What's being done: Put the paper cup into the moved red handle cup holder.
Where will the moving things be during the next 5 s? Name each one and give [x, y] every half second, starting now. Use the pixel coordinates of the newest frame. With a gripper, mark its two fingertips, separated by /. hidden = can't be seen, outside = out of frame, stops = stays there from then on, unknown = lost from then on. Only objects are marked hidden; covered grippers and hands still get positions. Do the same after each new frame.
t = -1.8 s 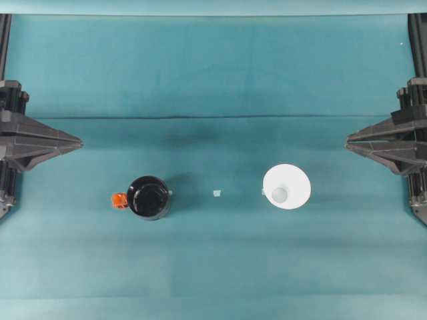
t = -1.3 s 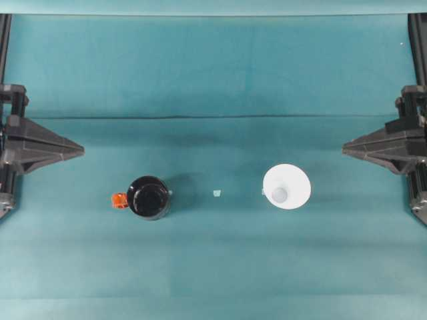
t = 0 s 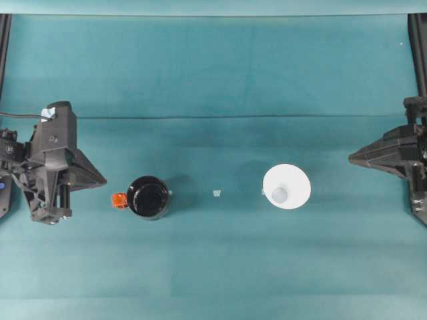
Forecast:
black cup holder with red handle: [146, 198] [146, 198] [146, 198] [146, 198] [146, 198] [146, 198] [146, 197] [147, 195] [150, 186] [164, 174] [195, 170]
robot's left gripper: [110, 181]/[110, 182] [106, 182]/[106, 183] [110, 169]/[112, 201] [119, 175]/[122, 216] [128, 182]/[132, 222] [130, 184]/[134, 223] [131, 191]/[134, 216] [132, 198]/[133, 209] [143, 190]/[143, 202] [136, 176]/[136, 189] [185, 172]/[184, 185]

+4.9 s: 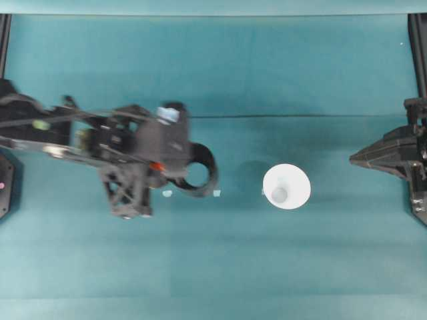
black cup holder with red handle: [191, 169] [206, 171] [216, 177] [217, 186] [216, 184] [215, 181] stops
robot's left gripper: [173, 170]/[173, 183] [197, 162]/[197, 175] [201, 174]/[201, 186] [201, 186]/[200, 198] [200, 183]/[200, 195] [201, 183]/[200, 194] [201, 170]/[200, 207] [202, 168]/[201, 206] [198, 164]/[197, 203] [166, 150]/[164, 193] [146, 149]/[143, 192]

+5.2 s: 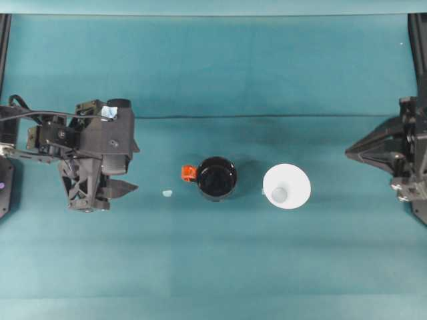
white paper cup: [286, 186] [286, 186] [286, 186] [286, 186] [286, 186] [286, 183] [277, 177] [243, 159] [225, 156] [221, 165] [218, 173]
robot's left gripper: [145, 149]/[142, 192] [136, 149]/[133, 192] [124, 148]/[121, 191] [118, 148]/[116, 191] stops
robot's right gripper: [348, 155]/[349, 153] [334, 173]/[347, 136] [298, 170]/[316, 134] [283, 182]/[302, 148] [282, 186]/[299, 156] [287, 176]/[288, 175] [278, 165]/[278, 165] [236, 139]/[236, 139] [225, 149]/[225, 149] [221, 159]/[221, 159] [219, 160]/[220, 159]

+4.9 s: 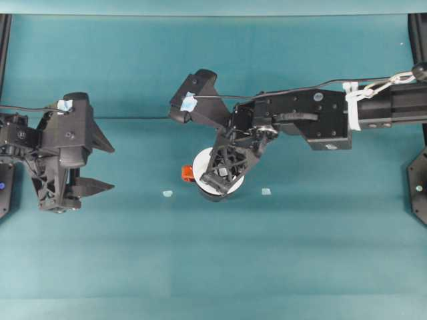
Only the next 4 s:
robot's right gripper: [220, 160]/[221, 160] [215, 165]/[221, 155] [207, 178]/[224, 150] [212, 170]/[229, 140] [213, 176]/[228, 142] stops

